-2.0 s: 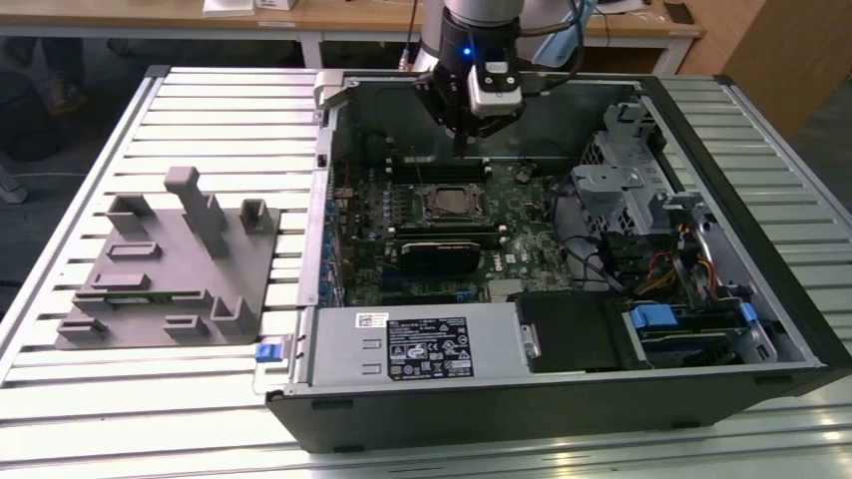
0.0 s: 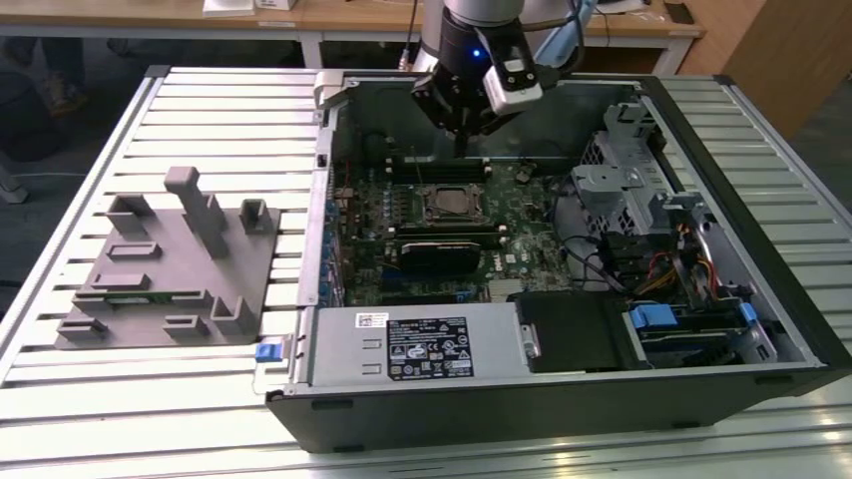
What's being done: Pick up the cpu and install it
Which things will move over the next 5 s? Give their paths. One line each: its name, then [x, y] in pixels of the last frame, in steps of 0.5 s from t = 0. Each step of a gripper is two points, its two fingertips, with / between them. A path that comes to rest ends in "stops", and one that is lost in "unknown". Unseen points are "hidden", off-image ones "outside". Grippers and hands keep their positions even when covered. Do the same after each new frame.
gripper: [459, 162]/[458, 161] [459, 162]/[458, 162] [459, 162]/[459, 162] [458, 162]/[458, 162] [456, 162]/[456, 162] [454, 162]/[454, 162] [451, 163]/[451, 163] [444, 163]/[443, 163] [436, 165]/[436, 165] [430, 166]/[430, 166] [425, 166]/[425, 166]

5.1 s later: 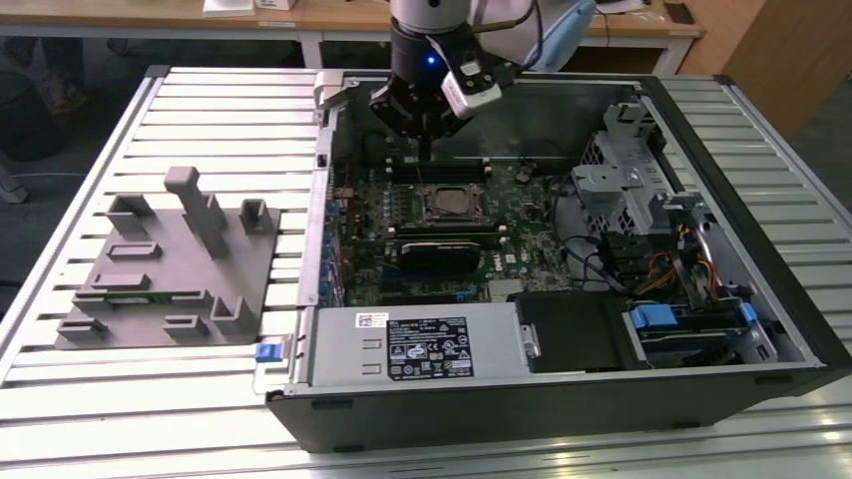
gripper: [424, 166]/[424, 166] [420, 165]/[420, 165] [416, 166]/[415, 166] [412, 167]/[412, 167] [410, 166]/[409, 166] [407, 164]/[407, 164] [407, 164]/[406, 164] [407, 165]/[406, 165] [407, 165]/[406, 165] stops

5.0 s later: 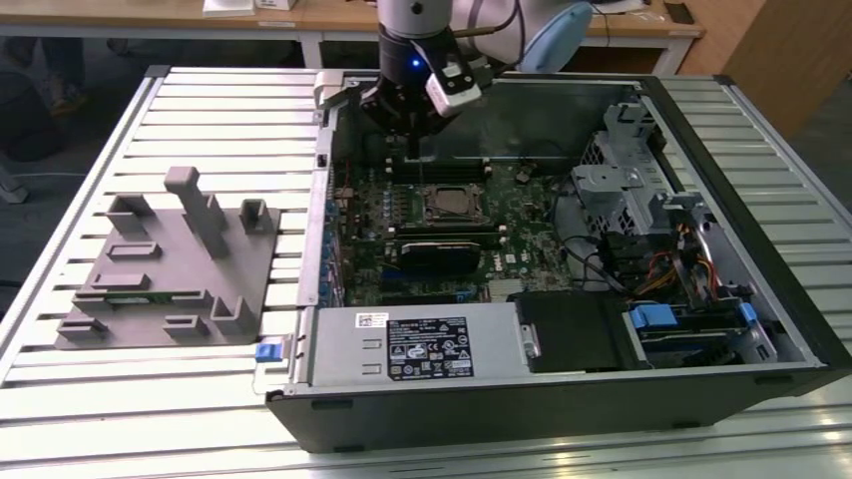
thin metal CPU socket lever: [421, 168] [426, 169] [432, 171] [438, 173] [444, 175] stops
gripper: [413, 162]/[412, 162] [424, 162]/[423, 162] [431, 162]/[430, 162] [434, 162]/[433, 162] [434, 159]/[433, 159] [435, 161]/[435, 161] [437, 163]/[437, 163] [440, 164]/[439, 164] [442, 167]/[441, 167] [445, 169]/[445, 169] [448, 171]/[448, 171]

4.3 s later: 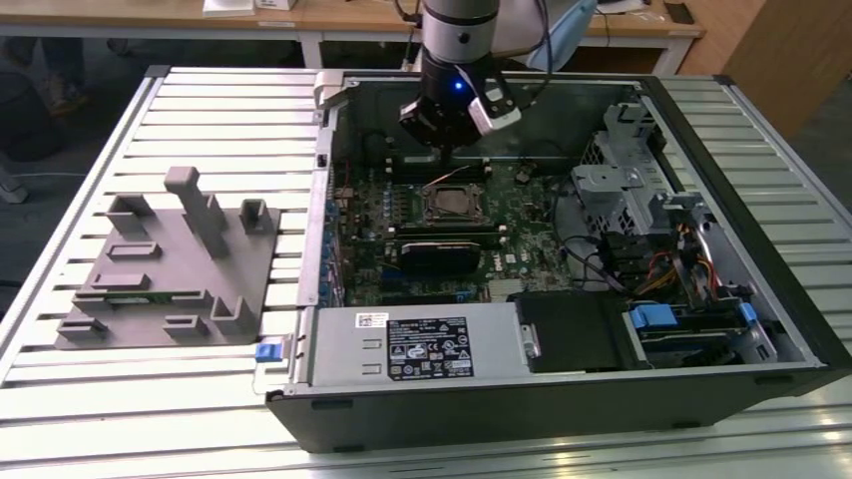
gripper: [443, 168]/[443, 168] [447, 170]/[447, 170] [449, 172]/[448, 172] [449, 172]/[448, 172] [450, 173]/[449, 173] [453, 173]/[452, 173] [456, 174]/[456, 174] [458, 177]/[457, 177] stops

